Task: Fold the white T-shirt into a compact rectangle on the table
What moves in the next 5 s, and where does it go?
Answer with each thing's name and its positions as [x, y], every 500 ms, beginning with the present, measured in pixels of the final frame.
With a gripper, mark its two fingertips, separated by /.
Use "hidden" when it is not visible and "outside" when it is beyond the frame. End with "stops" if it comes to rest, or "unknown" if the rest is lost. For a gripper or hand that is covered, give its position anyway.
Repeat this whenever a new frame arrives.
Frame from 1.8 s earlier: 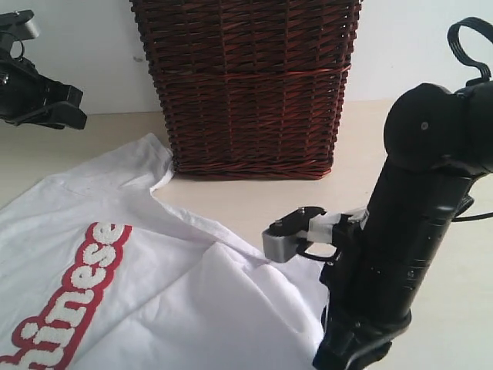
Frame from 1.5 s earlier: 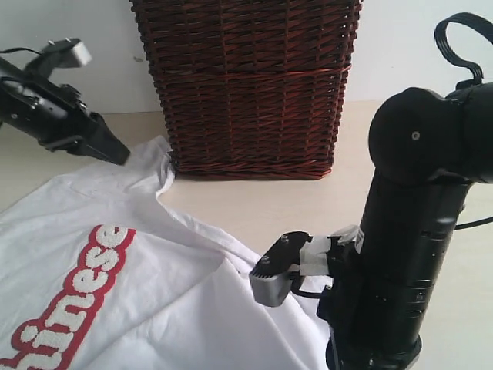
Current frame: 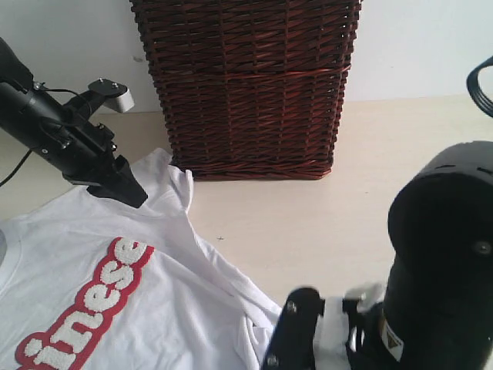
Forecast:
white T-shirt: [127, 287] [129, 287] [129, 287] [141, 287] [145, 289] [149, 291] [183, 291] [206, 291] [214, 290] stops
robot's left gripper: [133, 190]/[146, 201] [131, 196]/[143, 207] [131, 193]/[144, 203] [131, 192]/[144, 202] [131, 194]/[145, 203] [129, 188]/[143, 198] [122, 171]/[138, 181] [109, 169]/[127, 178] [107, 159]/[108, 160] [120, 179]/[121, 179] [130, 192]/[131, 193]
robot's right gripper: outside [335, 359]/[357, 335] outside/[350, 368] outside outside/[432, 356] outside [335, 293]/[335, 293] [389, 287]/[390, 287] [439, 321]/[439, 321] [429, 280]/[429, 280] [400, 216]/[401, 216]

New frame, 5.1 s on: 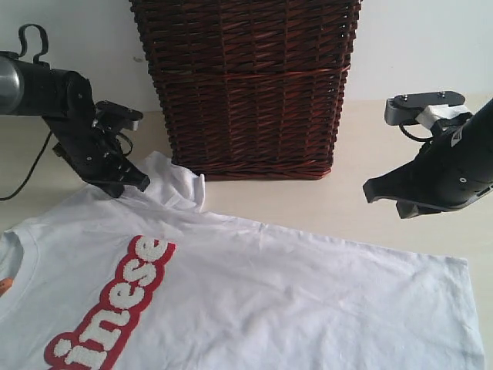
white T-shirt: [216, 288] [191, 283] [191, 283] [193, 279] [198, 273] [203, 271] stops
robot's left gripper: [120, 194]/[121, 195] [34, 207]/[34, 207] [76, 160]/[76, 160] [82, 183]/[83, 183] [79, 157]/[80, 157] [75, 119]/[76, 119] [64, 116]/[65, 116] [39, 204]/[39, 204] [2, 340]/[3, 341] outside outside
robot's right gripper: [401, 212]/[401, 212] [392, 205]/[393, 205] [373, 239]/[373, 239] [357, 236]/[358, 236] [358, 204]/[358, 204] [351, 158]/[352, 158] [367, 182]/[367, 182] [346, 222]/[347, 222] [342, 209]/[342, 209] [339, 217]/[340, 217] [339, 216]/[339, 216]

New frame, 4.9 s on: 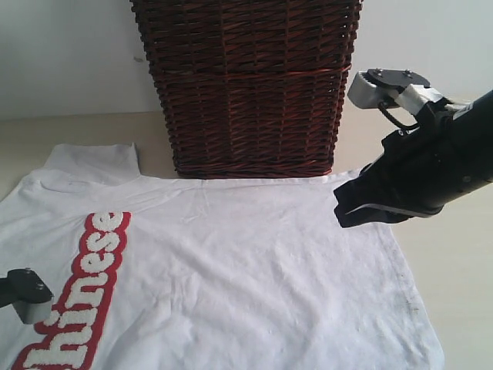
white T-shirt: [204, 271] [204, 271] [204, 271] [204, 271] [204, 271] [204, 271] [204, 271] [200, 270] [188, 266] [180, 261] [184, 264]
robot's left gripper: outside outside outside outside outside outside outside [222, 348]/outside [222, 322]/outside [207, 322]/outside [203, 328]/outside
robot's right gripper: [339, 216]/[339, 216] [339, 216]/[339, 216] [339, 216]/[339, 216] [339, 215]/[339, 215] [338, 214]/[338, 214] [365, 230]/[376, 227] [403, 297]/[441, 291] outside [368, 368]/[370, 368] [307, 249]/[318, 252] [303, 262]/[331, 260]

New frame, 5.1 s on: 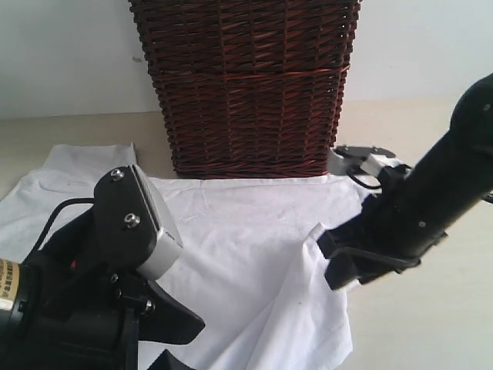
white T-shirt: [185, 264] [185, 264] [186, 265] [182, 263] [176, 258] [175, 257] [175, 257] [175, 257] [175, 257] [184, 262] [200, 270]
robot's left gripper: [200, 331]/outside [199, 329]/outside [199, 329]/outside [199, 329]/outside [200, 328]/outside [200, 328]/outside [201, 323]/outside [201, 323]/outside [202, 321]/outside [201, 323]/outside [199, 331]/outside
robot's right gripper: [325, 280]/[355, 276] [310, 321]/[339, 320] [336, 334]/[353, 332] [341, 336]/[342, 335] [250, 242]/[265, 240] [284, 255]/[315, 246] [257, 273]/[287, 264] [259, 287]/[288, 279] [273, 264]/[274, 263] [351, 295]/[353, 294] outside

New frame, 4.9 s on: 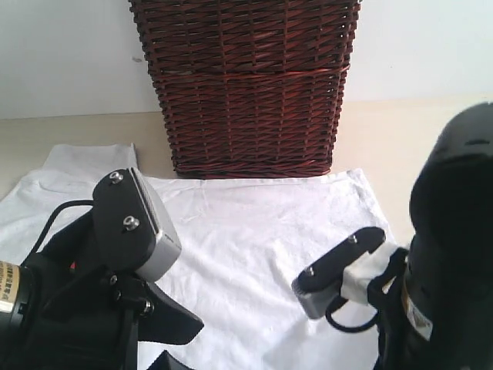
white T-shirt: [199, 269] [203, 272] [203, 272] [203, 272] [210, 272] [220, 273] stops
robot's left gripper: [199, 331]/outside [199, 331]/outside [198, 331]/outside [140, 259]/[140, 260] [81, 194]/[82, 194] [30, 226]/[56, 261] [18, 219]/[15, 268] outside outside outside outside
robot's right gripper: outside outside outside [369, 311]/[370, 311] [411, 316]/[411, 316] [440, 305]/[440, 305] [384, 227]/[384, 227] [347, 223]/[348, 223] [337, 222]/[337, 221] stops

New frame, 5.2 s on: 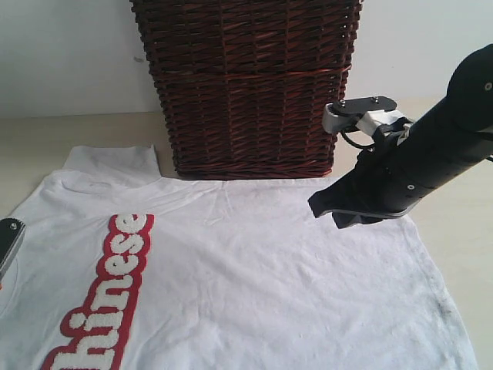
robot's right gripper: [336, 221]/[337, 221] [336, 222]/[338, 221] [320, 243]/[362, 220] [367, 283]/[396, 237] [439, 302]/[423, 224] [431, 314]/[411, 241] [435, 329]/[414, 258] [430, 308]/[409, 237] [436, 321]/[414, 252] [435, 325]/[412, 257] [435, 325]/[412, 257]

